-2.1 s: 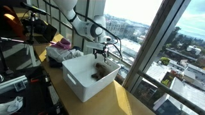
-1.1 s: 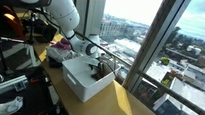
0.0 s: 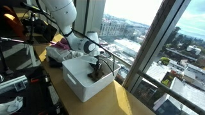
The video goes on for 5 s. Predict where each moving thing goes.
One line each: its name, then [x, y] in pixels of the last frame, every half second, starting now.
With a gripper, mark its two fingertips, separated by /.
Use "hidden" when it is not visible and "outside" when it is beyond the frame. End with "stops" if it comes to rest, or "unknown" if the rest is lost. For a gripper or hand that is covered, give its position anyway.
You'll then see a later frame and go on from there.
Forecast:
brown plush toy: [97, 73] [90, 57] [83, 40] [75, 30] [68, 43] [67, 51] stops
bright pink cloth: [62, 44] [62, 44] [62, 44] [62, 45] [61, 47] [59, 51] stops
white towel: [62, 54] [62, 54] [62, 54] [62, 54] [62, 55] [60, 57] stops
gripper: [96, 72]/[95, 71] [100, 55]/[99, 55] [95, 31]/[94, 31] [75, 24]/[74, 24] [69, 41]/[68, 40] [66, 53]/[65, 52] [69, 54]/[67, 52] [74, 43]/[69, 38] [74, 38]/[68, 34] [71, 46]/[65, 42] [68, 54]/[62, 51]

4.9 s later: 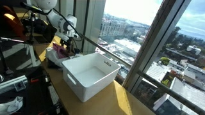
brown plush toy: [69, 52] [68, 54] [68, 54] [70, 53] [73, 50] [80, 41] [93, 27] [105, 12] [114, 4] hidden hidden
bright pink cloth: [60, 50] [60, 52] [60, 51] [61, 51] [65, 48] [73, 40] [85, 28] [97, 16] [104, 8] hidden hidden
dark blue garment: [64, 59] [63, 60] [63, 60] [64, 59] [66, 59] [70, 56] [81, 49] [95, 45] [100, 43] [107, 42] [110, 45]
white towel: [60, 58] [58, 59] [58, 59] [59, 58] [60, 56] [63, 53] [71, 51] [70, 59] stops
purple checkered cloth: hidden hidden hidden hidden hidden hidden [63, 60] [67, 58] stops
gripper: [69, 52]/[63, 49] [67, 58]/[61, 54] [67, 58]/[63, 55] [66, 55]/[66, 55] [71, 51]/[71, 51] [78, 41]/[78, 41] [93, 29]/[93, 29] [105, 16]/[105, 16] [112, 12]/[112, 12] outside outside

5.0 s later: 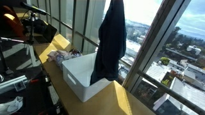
brown plush toy: hidden hidden [102, 24] [94, 54] [87, 71] stops
bright pink cloth: hidden [104, 3] [93, 27] [83, 51] [77, 67] stops
dark blue garment: [110, 45] [96, 43] [89, 62] [90, 69] [91, 74] stops
gripper: outside outside [100, 28]/[100, 28] [94, 43]/[92, 42] [95, 42]/[90, 41] [90, 41]/[82, 39] [80, 42]/[73, 40] [78, 49]/[71, 47] [76, 55]/[70, 52] [74, 65]/[69, 61] [74, 65]/[70, 62]

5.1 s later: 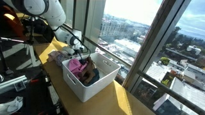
white towel: [69, 61] [69, 60] [69, 60] [69, 60] [69, 60] [69, 60] [70, 59] [72, 57] [82, 45] [93, 33] [108, 15]
purple checkered cloth: [68, 58] [69, 57] [69, 57] [69, 57] [69, 57] [69, 58] [71, 57] [74, 55] [81, 47] [88, 39] [97, 24]
red plush radish: hidden [75, 53] [75, 53] [75, 53] [75, 53] hidden hidden hidden hidden [80, 54] [83, 45]
gripper: [75, 64]/[71, 62] [79, 52]/[78, 52] [84, 38]/[84, 38] [80, 41]/[76, 40] [74, 55]/[67, 53] [71, 64]/[64, 62] [70, 64]/[67, 62] [73, 55]/[72, 54] [80, 43]/[79, 42] [92, 22]/[90, 23] outside

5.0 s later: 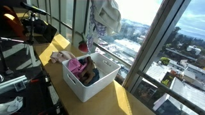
brown plush toy: [87, 71] [87, 71] [87, 73] [87, 75] [87, 76] hidden hidden hidden hidden hidden hidden
bright pink cloth: [77, 67] [77, 67] [77, 67] [78, 72] [78, 73] hidden hidden hidden hidden [73, 68] [73, 68]
white towel: [108, 15] [123, 10] [107, 27] [90, 51] [85, 59] [84, 69] [85, 74] [85, 77] [85, 77] [86, 80] [86, 80]
purple checkered cloth: [97, 24] [111, 17] [100, 35] [89, 53] [91, 57] [91, 63] [90, 67] [89, 69] [88, 68] [86, 68] [86, 68]
red plush radish: [83, 45] [104, 50] [85, 57] [81, 65] hidden hidden hidden hidden hidden hidden hidden
gripper: outside outside [108, 9]/[106, 10] [92, 39]/[91, 39] [86, 46]/[85, 45] [84, 58]/[83, 58] [89, 67]/[87, 67] [88, 73]/[86, 72] [92, 67]/[86, 65] [97, 39]/[88, 39] [89, 39]/[81, 39]

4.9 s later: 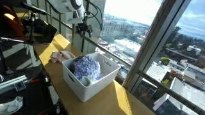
cream cloth: hidden hidden hidden hidden hidden hidden hidden [97, 43] [112, 25] [109, 40] [108, 50]
gripper: [90, 37]/[83, 37] [86, 43]/[78, 43] [86, 51]/[78, 52] [88, 60]/[80, 62] [88, 66]/[81, 69] [86, 65]/[84, 66] [88, 52]/[87, 53] [96, 35]/[95, 35] [114, 12]/[113, 13] [121, 22]/[119, 22] [107, 48]/[106, 49]

